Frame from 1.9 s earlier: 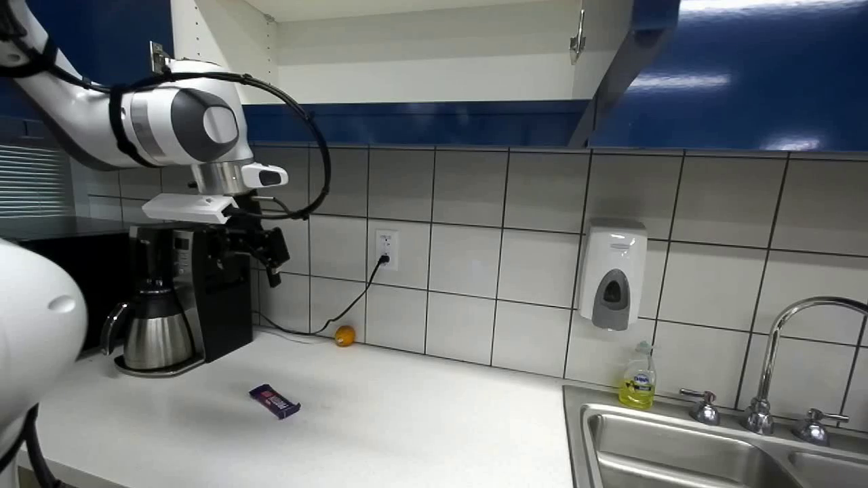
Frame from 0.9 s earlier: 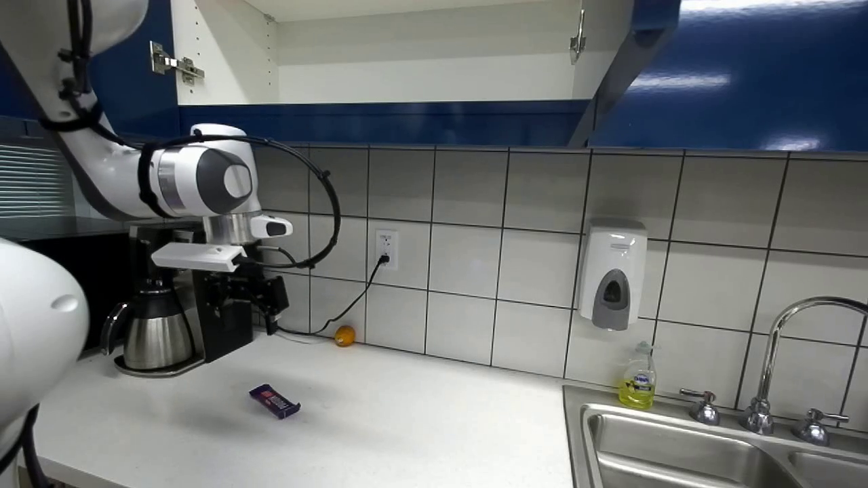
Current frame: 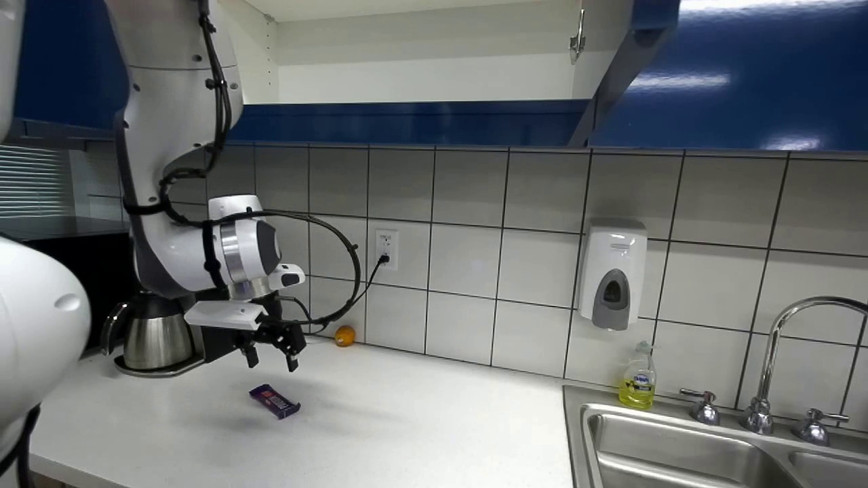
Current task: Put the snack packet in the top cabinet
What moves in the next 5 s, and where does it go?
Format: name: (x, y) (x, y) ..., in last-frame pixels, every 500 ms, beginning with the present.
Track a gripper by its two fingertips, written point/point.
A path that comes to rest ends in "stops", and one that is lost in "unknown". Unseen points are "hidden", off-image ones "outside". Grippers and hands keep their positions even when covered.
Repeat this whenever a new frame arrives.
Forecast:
gripper: (292, 368)/(254, 366) (293, 379)/(258, 376) (292, 384)/(259, 382) (291, 386)/(258, 384) (285, 393)/(246, 394) (292, 384)/(250, 389) (284, 384)/(240, 391) (281, 386)/(237, 398) (283, 386)/(240, 400) (289, 381)/(247, 396) (296, 382)/(256, 398)

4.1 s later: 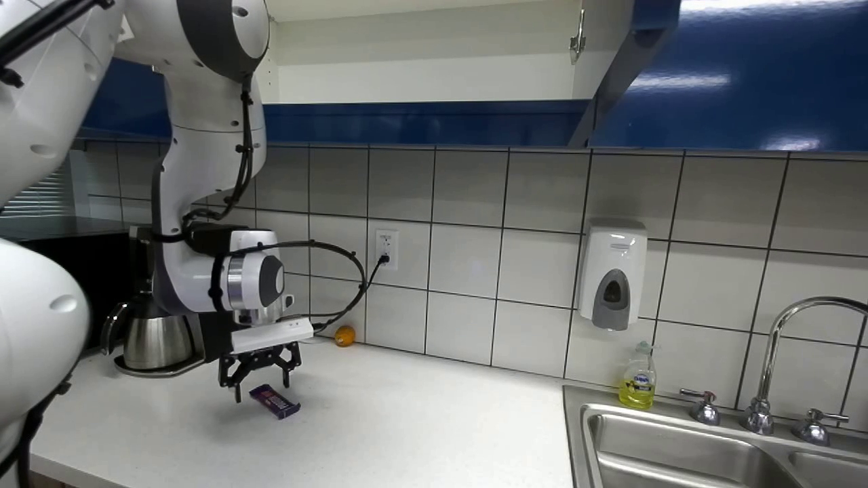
purple snack packet: (274, 401) (274, 401) (274, 401) (274, 401) (274, 401) (274, 401) (274, 401) (274, 401) (274, 401) (271, 389) (267, 376)
gripper: (284, 385)/(240, 400) (289, 380)/(248, 396) (297, 383)/(257, 399) (296, 388)/(257, 404) (293, 391)/(256, 407) (293, 393)/(256, 410) (291, 396)/(261, 411) (285, 403)/(269, 410) (285, 403)/(269, 410) (278, 389)/(263, 396) (276, 375)/(258, 382)

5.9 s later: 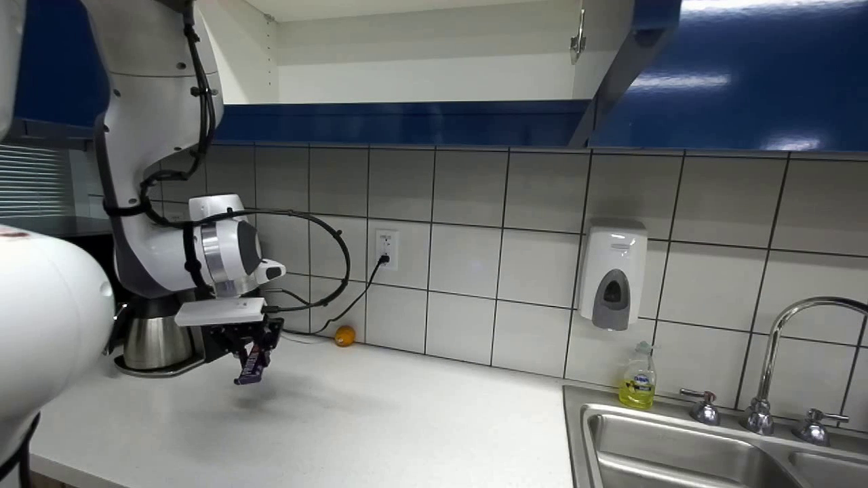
purple snack packet: (254, 363) (261, 347) (265, 322) (268, 292) (264, 259) (252, 230) (250, 201) (259, 160) (264, 126) (264, 92) (274, 72)
gripper: (266, 364)/(247, 366) (273, 348)/(255, 350) (272, 333)/(255, 334) (278, 297)/(261, 299) (273, 267)/(257, 270) (260, 236)/(244, 240) (257, 208)/(243, 212) (266, 168)/(253, 172) (272, 136)/(260, 140) (272, 103)/(260, 107) (281, 81)/(268, 85)

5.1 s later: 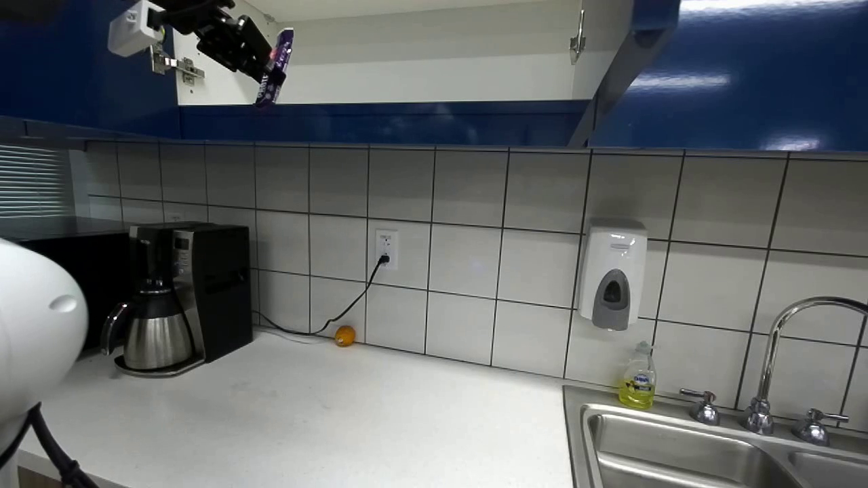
purple snack packet: (275, 69) (289, 69) (302, 68) (314, 71) (324, 86) (329, 100) stops
gripper: (283, 79)/(270, 83) (298, 74)/(285, 77) (309, 73)/(297, 76) (320, 78)/(308, 81) (329, 88)/(317, 91) (341, 102)/(324, 105) (342, 89)/(315, 95) (329, 67)/(301, 75) (306, 77)/(277, 85) (297, 136)/(266, 140) (295, 208)/(265, 206)

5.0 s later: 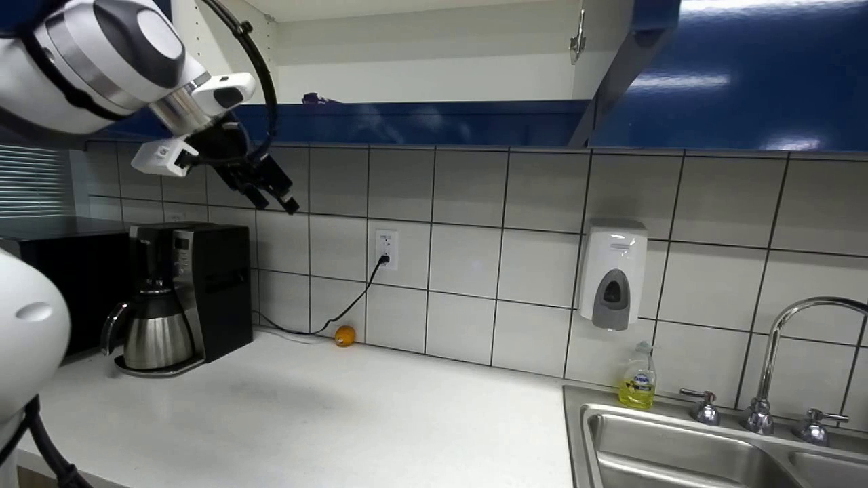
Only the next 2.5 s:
gripper: (295, 208)/(265, 206) (295, 263)/(257, 261) (291, 306)/(251, 303) (286, 336)/(245, 332) (288, 352)/(245, 349) (288, 351)/(245, 349)

